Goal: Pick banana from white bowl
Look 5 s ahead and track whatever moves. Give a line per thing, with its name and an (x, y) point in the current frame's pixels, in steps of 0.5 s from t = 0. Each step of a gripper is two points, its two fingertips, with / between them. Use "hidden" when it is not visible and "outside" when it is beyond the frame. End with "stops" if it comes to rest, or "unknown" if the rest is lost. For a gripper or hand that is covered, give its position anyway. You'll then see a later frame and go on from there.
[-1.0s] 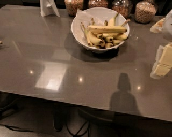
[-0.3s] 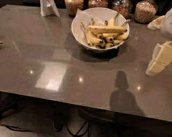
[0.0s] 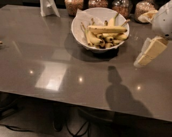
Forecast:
robot gripper: (136, 66)/(139, 19) (128, 58)/(133, 11) (124, 54)/(130, 6) (116, 45)/(119, 5) (111, 36)/(113, 10) (109, 33)/(110, 15) (108, 35)/(110, 15) (107, 35)/(109, 19) (107, 34)/(108, 22) (108, 34)/(109, 23) (109, 35)/(109, 24)

